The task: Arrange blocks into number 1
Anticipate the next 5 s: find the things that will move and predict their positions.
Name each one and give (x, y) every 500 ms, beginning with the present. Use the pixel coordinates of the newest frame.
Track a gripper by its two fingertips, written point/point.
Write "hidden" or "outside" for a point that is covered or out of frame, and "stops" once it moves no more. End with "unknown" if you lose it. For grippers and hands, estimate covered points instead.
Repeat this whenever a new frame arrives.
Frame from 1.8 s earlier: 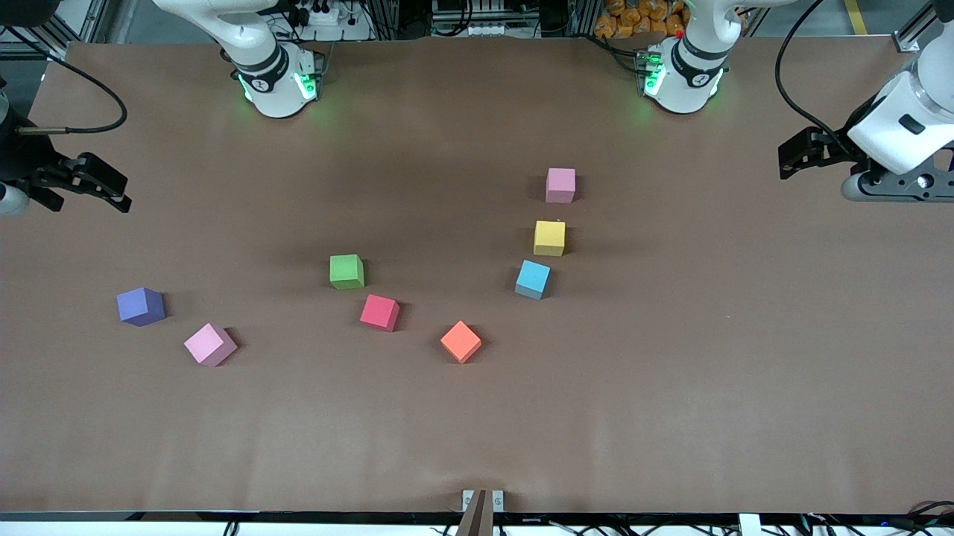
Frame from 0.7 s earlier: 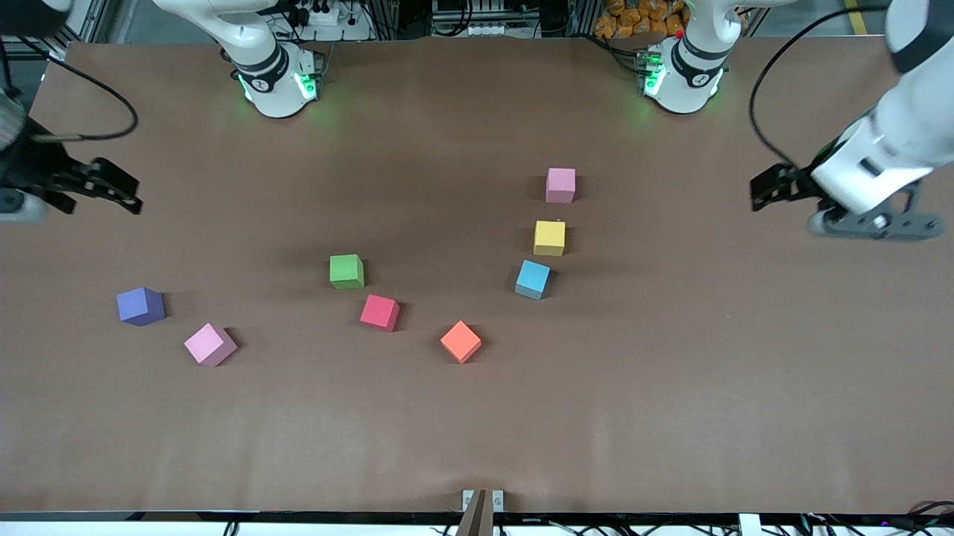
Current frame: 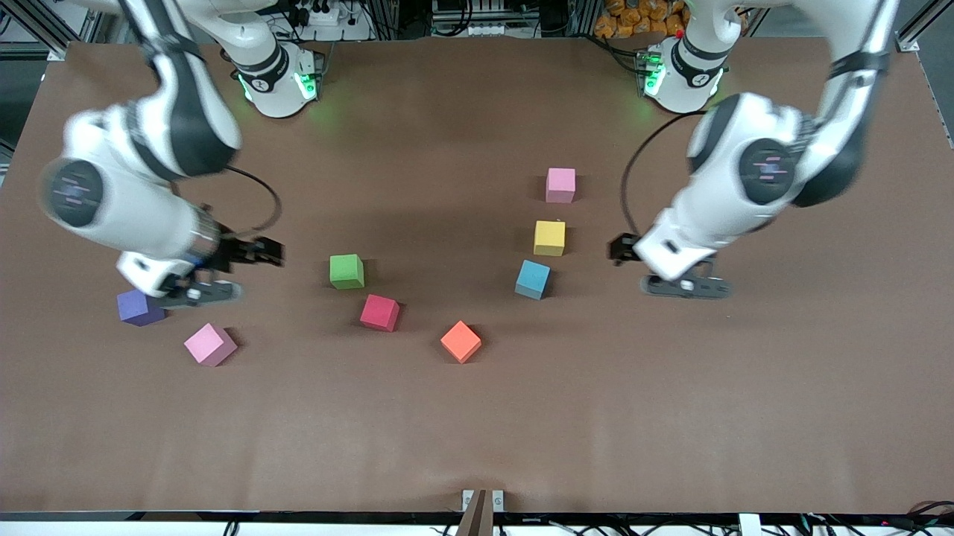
green cube: (346, 271) (346, 271) (346, 271) (349, 270) (357, 264) (394, 225) (430, 187) (462, 153) (462, 153) hidden hidden
robot's left gripper: (621, 263)/(669, 266) (551, 236)/(594, 237) (528, 242)/(566, 240) (530, 248)/(568, 245) (536, 248)/(563, 246) (542, 258)/(568, 255) (546, 257)/(571, 252) (529, 242)/(554, 238) (515, 228)/(540, 225) (475, 196)/(499, 195) (455, 192)/(479, 190)
robot's right gripper: (228, 266)/(275, 260) (312, 270)/(353, 265) (321, 278)/(360, 271) (327, 280)/(364, 272) (347, 267)/(371, 264) (415, 203)/(437, 203) (452, 153)/(473, 154) (448, 158)/(474, 159) (408, 195)/(447, 195) (328, 261)/(370, 265) (337, 293)/(377, 300)

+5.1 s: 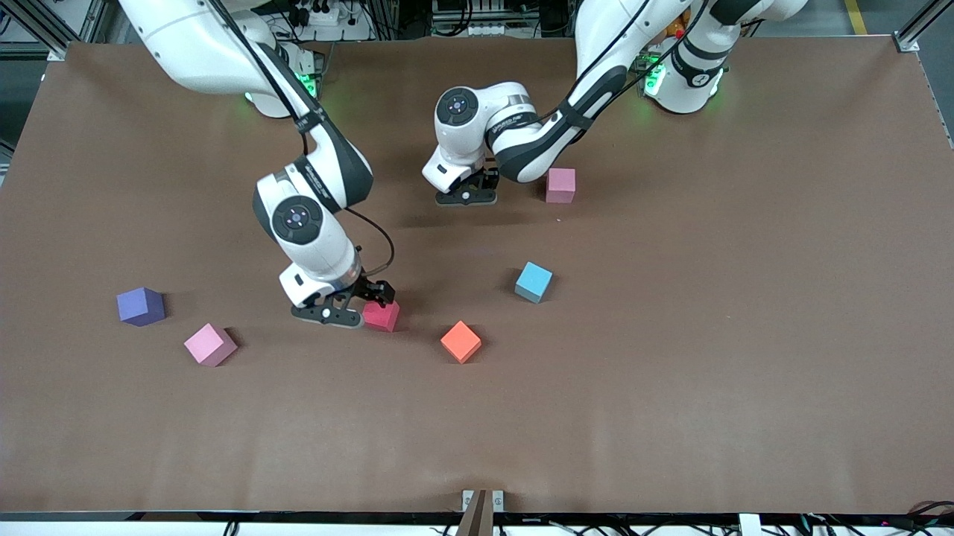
red cube: (380, 313) (380, 313) (380, 313) (360, 317) (388, 281) (412, 254) (436, 230) (459, 206) stops
robot's left gripper: (456, 193)/(478, 191) (449, 187)/(472, 187) (448, 183)/(471, 183) (447, 203)/(484, 199) (525, 285)/(565, 269) (595, 320)/(635, 301) (631, 332)/(672, 315) (613, 332)/(652, 315) (554, 318)/(588, 295) (539, 303)/(563, 272) (530, 292)/(550, 261)
robot's right gripper: (341, 298)/(382, 305) (348, 314)/(388, 319) (360, 315)/(395, 319) (349, 322)/(374, 324) (368, 286)/(394, 287) (432, 233)/(457, 234) (442, 216)/(465, 216) (446, 208)/(468, 209) (445, 209)/(469, 209) (416, 248)/(455, 253) (302, 311)/(344, 313)

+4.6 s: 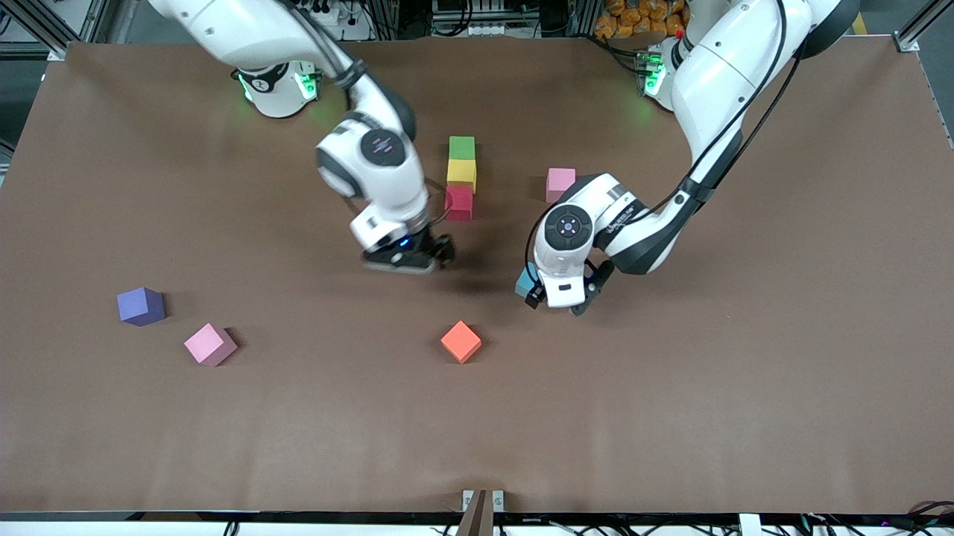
light blue cube: (534, 281) hidden hidden hidden (465, 238) hidden hidden hidden (456, 225) stops
pink cube: (210, 345) (210, 345) (210, 345) (210, 345) (210, 345) (210, 345) (209, 347) (208, 350) (211, 349) (237, 340) (340, 311)
robot's left gripper: (537, 299)/(560, 268) (528, 290)/(549, 259) (525, 282)/(541, 265) (483, 263)/(505, 253) (452, 242)/(475, 238) (449, 233)/(471, 230) (444, 227)/(466, 225) (437, 226)/(470, 222) (451, 244)/(491, 236) (536, 300)/(577, 284) (575, 314)/(616, 296)
robot's right gripper: (400, 261)/(440, 266) (272, 321)/(316, 319) (195, 343)/(238, 322) (185, 350)/(224, 325) (189, 355)/(223, 327) (183, 365)/(217, 335) (184, 371)/(216, 342) (189, 365)/(221, 338) (195, 361)/(220, 340) (219, 351)/(244, 335) (324, 316)/(349, 310)

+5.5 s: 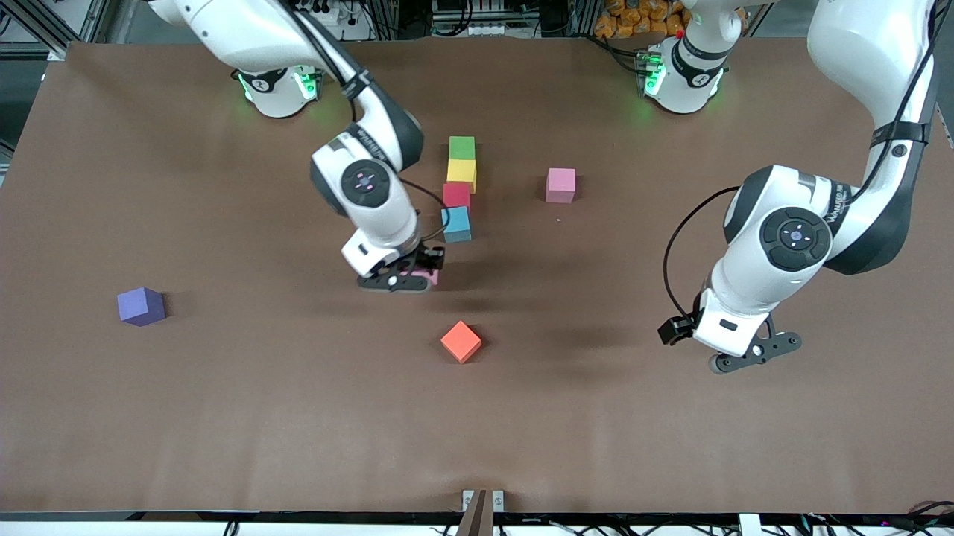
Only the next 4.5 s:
pink cube: (420, 270) hidden hidden hidden hidden (455, 247) stops
robot's left gripper: (671, 341)/(717, 326) (701, 321)/(752, 311) (765, 269)/(818, 267) (775, 244)/(831, 239) (792, 232)/(852, 225) (805, 204)/(870, 201) (794, 204)/(860, 202) (783, 203)/(848, 203) stops
robot's right gripper: (404, 270)/(429, 271) (432, 253)/(456, 256) (438, 251)/(461, 254) (442, 249)/(465, 251) (435, 252)/(473, 256) (397, 271)/(441, 275) (274, 253)/(326, 258) (115, 222)/(172, 225) (53, 214)/(114, 216) (62, 209)/(119, 210)

